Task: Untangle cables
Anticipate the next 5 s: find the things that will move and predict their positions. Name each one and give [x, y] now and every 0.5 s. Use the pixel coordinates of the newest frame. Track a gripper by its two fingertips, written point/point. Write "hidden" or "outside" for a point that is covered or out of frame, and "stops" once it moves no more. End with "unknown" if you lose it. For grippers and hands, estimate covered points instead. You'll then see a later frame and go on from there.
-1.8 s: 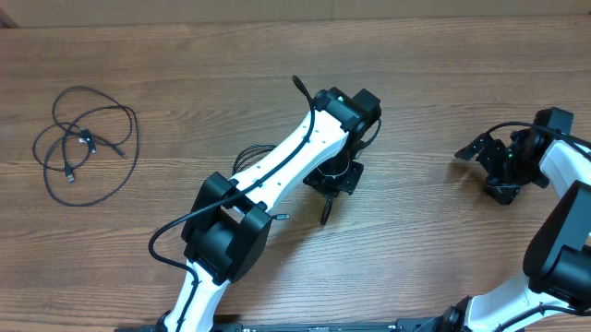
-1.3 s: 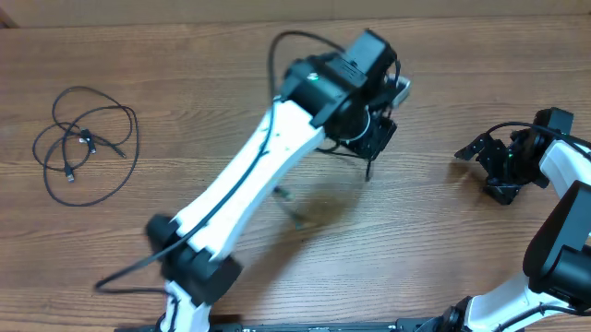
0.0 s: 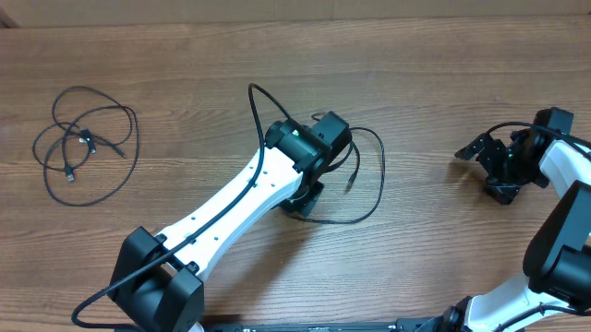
black USB cable: [327, 175] [322, 176] [321, 176] [321, 176] [321, 176] [321, 176] [318, 181] [313, 196] [308, 211] [304, 217] [300, 218]
robot's left gripper: [284, 199]/[286, 201] [226, 185]/[255, 195] [240, 148]/[278, 154] [341, 143]/[372, 146] [352, 157]/[384, 159] [357, 171]/[368, 172] [345, 194]/[346, 194] [332, 231]/[332, 232] [340, 213]/[358, 220] [337, 202]/[380, 211] [337, 201]/[376, 209]

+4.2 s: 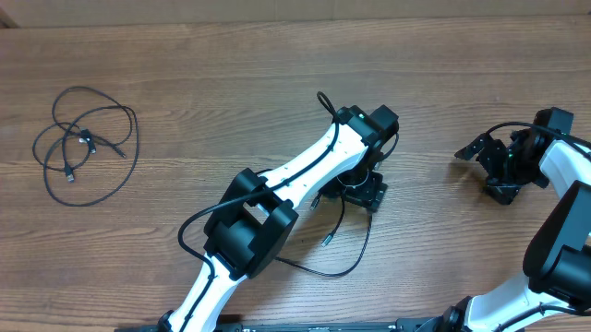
black USB cable: [307, 217] [303, 218] [299, 219] [295, 219] [290, 219] [285, 217] [284, 217] stops
robot's left gripper: [336, 202]/[372, 213] [339, 202]/[382, 211] [333, 204]/[371, 213] [334, 206]/[361, 211] [342, 208]/[352, 210] [341, 209]/[351, 211] [336, 207]/[359, 212] [338, 204]/[364, 209] [344, 205]/[359, 208] [340, 215]/[356, 218] [336, 229]/[339, 230]

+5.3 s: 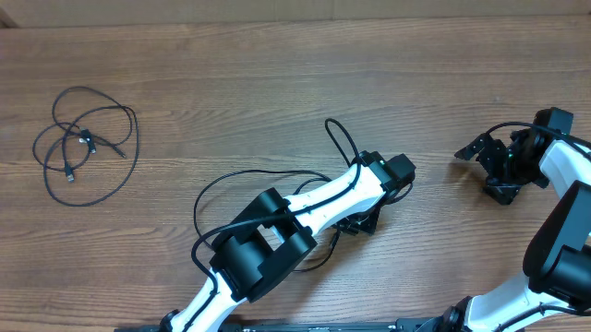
black USB cable: [275, 217] [279, 185] [283, 156] [280, 165] [281, 170] [282, 175] stops
robot's left gripper: [341, 227]/[341, 228] [343, 168]/[343, 168] [330, 132]/[330, 132] [332, 143]/[332, 144] [313, 149]/[340, 156] [305, 171]/[332, 178] [306, 191]/[332, 197] [314, 202]/[342, 208] [315, 203]/[343, 210] [311, 206]/[340, 213] [308, 209]/[337, 216]

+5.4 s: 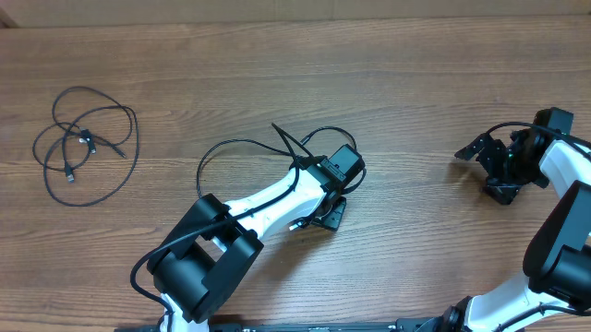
black USB cable: [282, 177] [282, 178] [282, 180] [279, 186] [277, 182] [255, 142] [185, 109] [110, 133] [113, 141] [126, 137] [126, 137]
robot's left gripper: [307, 214]/[329, 221] [306, 215]/[329, 224] [313, 223]/[323, 229] [318, 227]/[318, 227] [330, 185]/[331, 185] [283, 117]/[283, 117] [162, 63]/[162, 63] [87, 99]/[87, 99] [79, 125]/[113, 97] [140, 124]/[180, 102] [177, 145]/[215, 127]

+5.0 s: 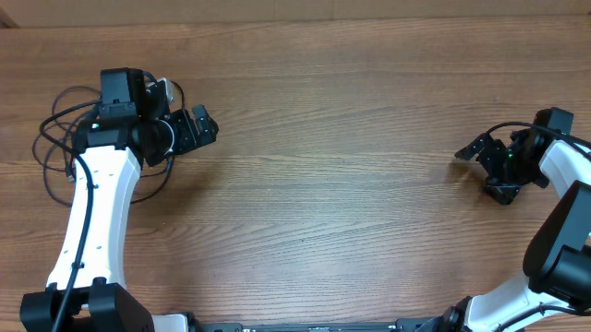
robot's right gripper: [457, 157]/[482, 188] [457, 157]/[482, 188] [457, 157]/[482, 187] [489, 122]/[520, 152] [428, 128]/[471, 134] [429, 159]/[473, 161] [417, 191]/[458, 194] [420, 230]/[462, 221] [419, 221]/[461, 210] [452, 191]/[504, 178] [438, 185]/[494, 171]

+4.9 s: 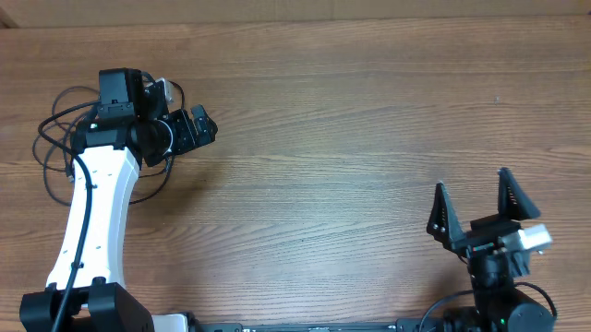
robot's left gripper: [177, 145]/[215, 127] [177, 145]/[215, 127] [177, 145]/[215, 127] [177, 145]/[215, 127] [177, 145]/[215, 127] [163, 133]/[205, 117] [161, 132]/[204, 117] [160, 132]/[204, 117] [142, 154]/[194, 146] [141, 171]/[194, 166] [161, 226]/[210, 223]
robot's right gripper: [442, 185]/[499, 171] [427, 185]/[479, 172] [412, 192]/[459, 183] stops

